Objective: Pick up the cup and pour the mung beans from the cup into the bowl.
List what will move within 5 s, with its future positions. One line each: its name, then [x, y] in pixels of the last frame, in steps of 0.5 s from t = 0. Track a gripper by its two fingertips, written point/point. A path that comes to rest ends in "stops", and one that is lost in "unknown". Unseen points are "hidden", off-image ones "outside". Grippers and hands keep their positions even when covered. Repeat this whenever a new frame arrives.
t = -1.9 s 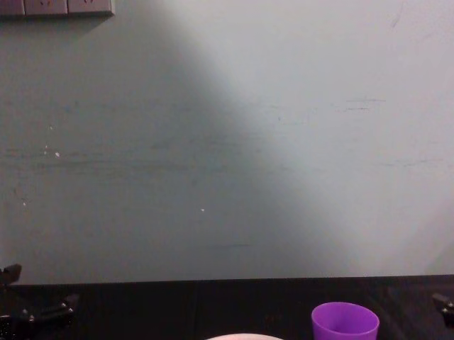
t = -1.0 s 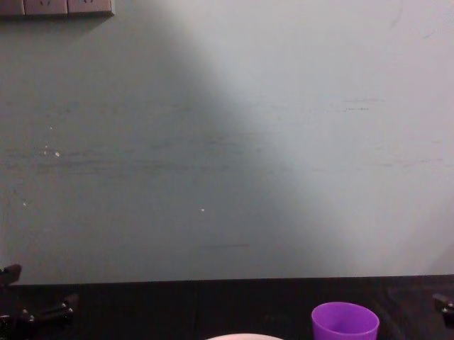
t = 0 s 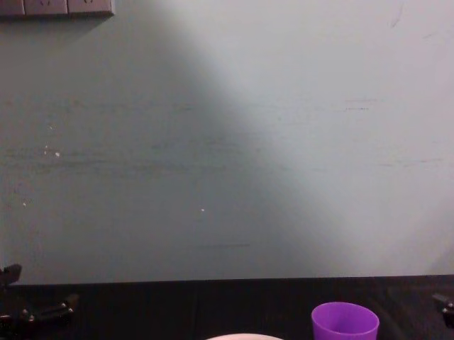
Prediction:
right gripper: [435, 300]/[453, 275] [435, 300]/[453, 275] [435, 300]/[453, 275] [435, 303]/[453, 277] [435, 306]/[453, 280] [428, 326]/[453, 298] [394, 339]/[447, 317] [346, 339]/[401, 329] [322, 339]/[375, 326] [309, 339]/[364, 322] [311, 339]/[356, 319]

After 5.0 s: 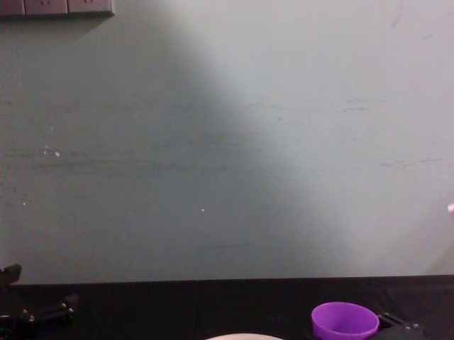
purple plastic cup: [345, 329] [345, 328] [345, 327] [345, 327] [352, 302] [359, 278] stops
right gripper: [311, 339]/[356, 319] [311, 339]/[356, 319] [311, 339]/[356, 319] [311, 339]/[356, 319] [316, 303]/[364, 284] [321, 266]/[372, 250] stops

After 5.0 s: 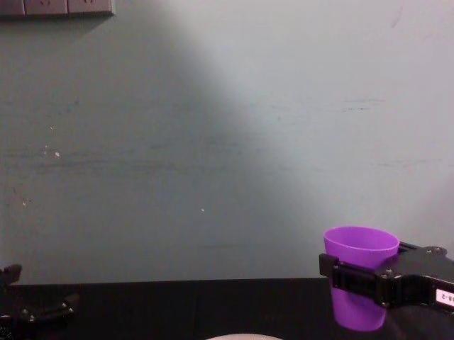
purple plastic cup: [360, 276] [360, 276] [360, 276] [360, 276] [360, 276] [360, 276] [352, 276] [331, 274] [309, 272] hidden hidden
right gripper: [322, 263]/[373, 248] [322, 263]/[373, 248] [322, 263]/[373, 248] [322, 263]/[373, 248] [322, 264]/[373, 248] [321, 265]/[371, 247] [315, 270]/[360, 245] [300, 282]/[335, 242] [285, 293]/[309, 239] [277, 303]/[293, 245] [268, 312]/[276, 251]

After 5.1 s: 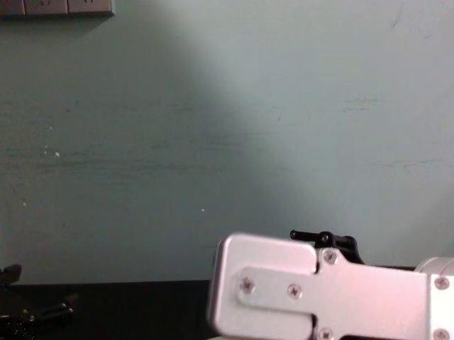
mung beans: hidden [287, 317] [283, 323] [278, 329] [275, 331] [272, 331] [267, 331] stops
right gripper: [267, 314]/[272, 252] [265, 323]/[263, 261] [267, 328]/[258, 267] [269, 331]/[256, 271] [269, 334]/[253, 275] [269, 335]/[251, 277] [267, 334]/[248, 277] [267, 335]/[247, 278] [266, 336]/[246, 279] [264, 335]/[243, 277] [264, 332]/[241, 276]

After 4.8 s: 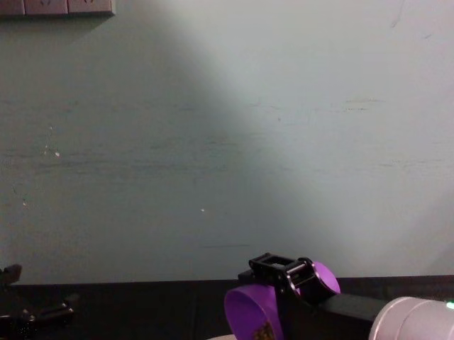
purple plastic cup: [277, 300] [280, 298] [282, 298] [281, 300] [280, 299] [279, 298] [275, 297] [274, 300] [291, 292] [309, 284] [326, 276]
right gripper: [262, 333]/[240, 276] [265, 332]/[242, 276] [268, 332]/[242, 277] [268, 334]/[240, 281] [270, 333]/[239, 281] [273, 331]/[237, 283] [275, 325]/[233, 289] [276, 327]/[230, 298] [284, 316]/[259, 279] [292, 306]/[288, 259] [301, 296]/[317, 239]

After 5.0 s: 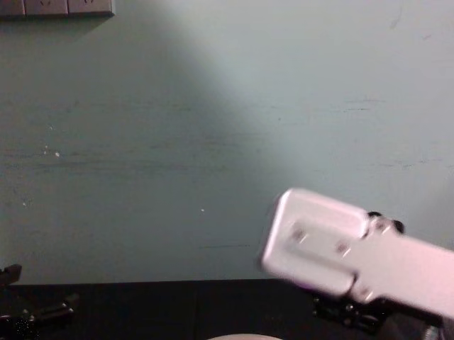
purple plastic cup: [326, 276] [342, 288] [358, 299] [360, 308] [359, 316] [358, 324] [361, 324] stops
right gripper: [301, 296]/[317, 239] [313, 294]/[343, 256] [325, 293]/[369, 273] [326, 303]/[373, 286] [325, 316]/[372, 298] [323, 329]/[370, 310] [322, 313]/[377, 293] [340, 269]/[394, 252] [379, 245]/[433, 225] [415, 266]/[453, 245] [427, 306]/[453, 280]

